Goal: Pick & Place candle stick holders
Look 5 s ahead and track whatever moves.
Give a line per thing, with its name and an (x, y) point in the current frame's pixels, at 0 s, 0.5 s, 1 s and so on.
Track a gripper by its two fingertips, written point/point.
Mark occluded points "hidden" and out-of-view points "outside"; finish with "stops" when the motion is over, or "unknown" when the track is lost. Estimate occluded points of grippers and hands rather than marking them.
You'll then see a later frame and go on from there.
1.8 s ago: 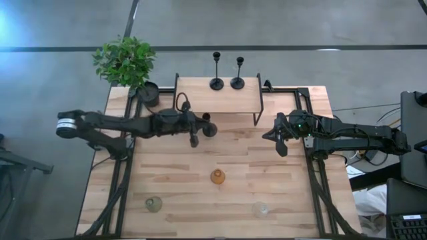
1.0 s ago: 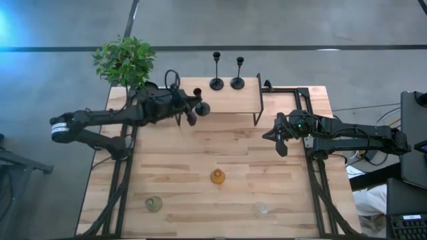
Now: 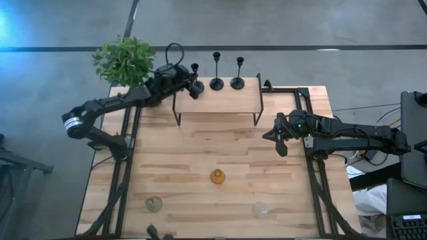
robot's left gripper: (195, 73)/(195, 74) (191, 70)/(191, 70) (190, 69)/(190, 69) (194, 69)/(194, 70) (193, 68)/(194, 69) (193, 69)/(194, 69) (193, 69)/(195, 71) (192, 68)/(195, 71) (189, 69)/(195, 73) (183, 72)/(189, 75) (186, 83)/(190, 87)

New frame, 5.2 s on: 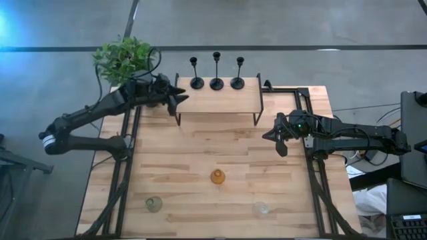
green glass candle holder: (153, 204) (153, 204) (153, 204) (153, 204) (153, 204) (153, 204) (154, 204) (156, 204) (161, 204) stops
robot's left gripper: (184, 89)/(187, 94) (176, 110)/(176, 116) (158, 140)/(158, 145) (150, 160)/(150, 166) (144, 176)/(145, 183) (135, 191)/(134, 198) (141, 202)/(138, 209) (151, 201)/(147, 208) (155, 204)/(150, 211) (159, 198)/(155, 207) (163, 198)/(158, 209)

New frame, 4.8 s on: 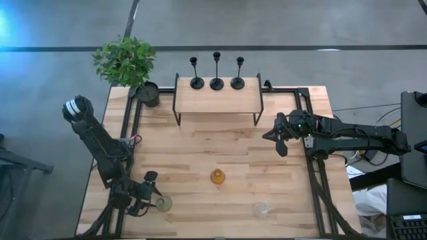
green glass candle holder: (163, 203) (164, 203) (165, 203) (165, 203) (165, 203) (171, 195) (182, 174) (196, 141) (197, 113) (192, 102) (195, 99)
robot's left gripper: (161, 197)/(156, 208) (164, 197)/(158, 208) (167, 199)/(161, 209) (170, 205)/(165, 213) (171, 205)/(167, 211) (177, 195)/(174, 202) (190, 171)/(189, 178) (204, 134)/(206, 140) (201, 102)/(205, 107) (193, 88)/(198, 91) (198, 87)/(202, 91)

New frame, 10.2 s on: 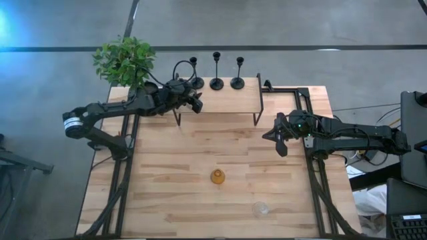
robot's left gripper: (194, 87)/(200, 92) (193, 86)/(201, 92) (190, 84)/(199, 92) (182, 80)/(189, 89) (183, 100)/(184, 113) (187, 119)/(188, 132) (191, 129)/(191, 141) (178, 135)/(178, 136) (173, 142)/(173, 142) stops
robot's right gripper: (262, 137)/(262, 137) (262, 137)/(262, 137) (262, 137)/(262, 137) (262, 137)/(262, 137) (262, 137)/(262, 137) (262, 137)/(262, 137) (261, 135)/(261, 135) (257, 127)/(257, 127) (256, 126)/(256, 126) (258, 137)/(258, 137) (271, 157)/(271, 156)

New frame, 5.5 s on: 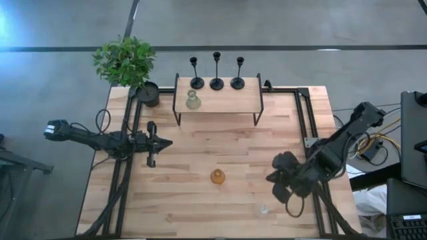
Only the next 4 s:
robot's right gripper: (267, 179)/(267, 179) (275, 200)/(279, 194) (274, 213)/(280, 200) (264, 218)/(270, 203) (259, 215)/(265, 201) (258, 214)/(264, 200) (265, 215)/(270, 201) (269, 224)/(271, 209) (264, 219)/(265, 204)

